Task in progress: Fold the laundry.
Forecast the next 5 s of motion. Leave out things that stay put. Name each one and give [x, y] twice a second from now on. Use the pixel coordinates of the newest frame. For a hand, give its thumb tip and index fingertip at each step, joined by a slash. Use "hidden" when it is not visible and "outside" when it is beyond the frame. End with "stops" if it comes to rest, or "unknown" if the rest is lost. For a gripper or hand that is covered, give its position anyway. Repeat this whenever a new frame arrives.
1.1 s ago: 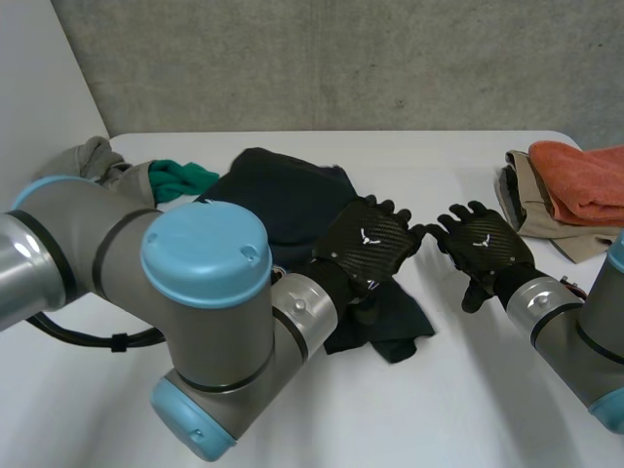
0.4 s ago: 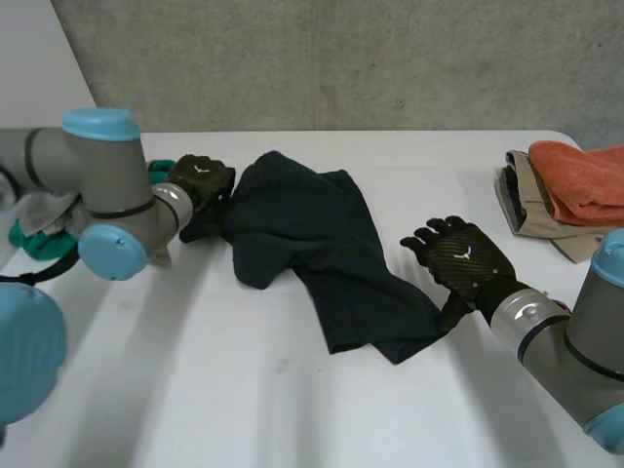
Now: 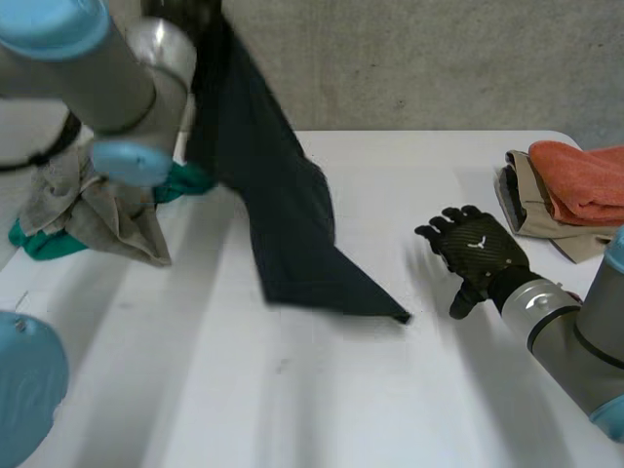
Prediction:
dark navy shorts: [273, 190] [244, 202] [287, 273] [301, 282] [312, 279] [350, 314] [336, 170] [327, 113] [327, 218] [324, 222] [326, 251]
left robot hand: [207, 44]/[216, 18] outside [305, 388]/[365, 322] [264, 372]/[299, 329] [250, 320]/[281, 275] [247, 278]/[278, 233] outside outside [182, 273]/[209, 198] [204, 275]/[224, 229] [199, 320]/[227, 294]
right robot hand: [456, 313]/[416, 231] [481, 284]/[449, 199] [471, 268]/[429, 188] [447, 272]/[391, 206] [468, 277]/[430, 235] [503, 364]/[451, 323] outside outside [433, 299]/[405, 213] [427, 286]/[407, 232] [445, 317]/[421, 286]

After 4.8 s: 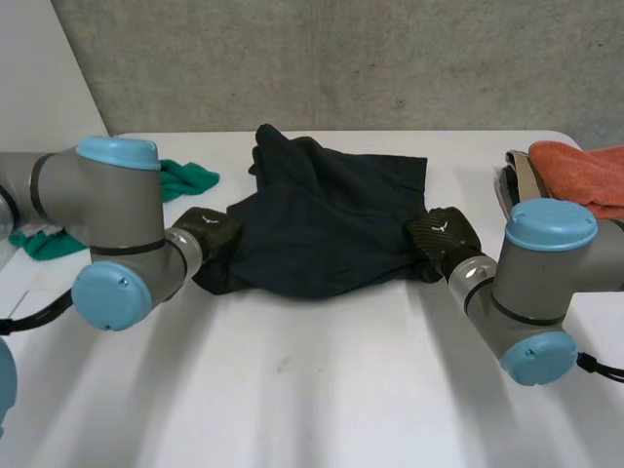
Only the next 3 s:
dark navy shorts: [322, 219] [336, 317] [317, 307] [316, 311] [305, 311] [305, 305] [317, 322]
left robot hand: [219, 276]/[236, 253] [157, 412]/[207, 382] [205, 271]/[245, 215] [230, 260]/[253, 234] [213, 258]/[232, 225] [175, 385]/[216, 310] [174, 450]/[221, 399]
right robot hand: [423, 277]/[409, 247] [492, 403]/[445, 369] [472, 348]/[429, 301] [465, 344]/[420, 298] [453, 351]/[411, 305] [451, 328]/[414, 282] [483, 408]/[440, 369]

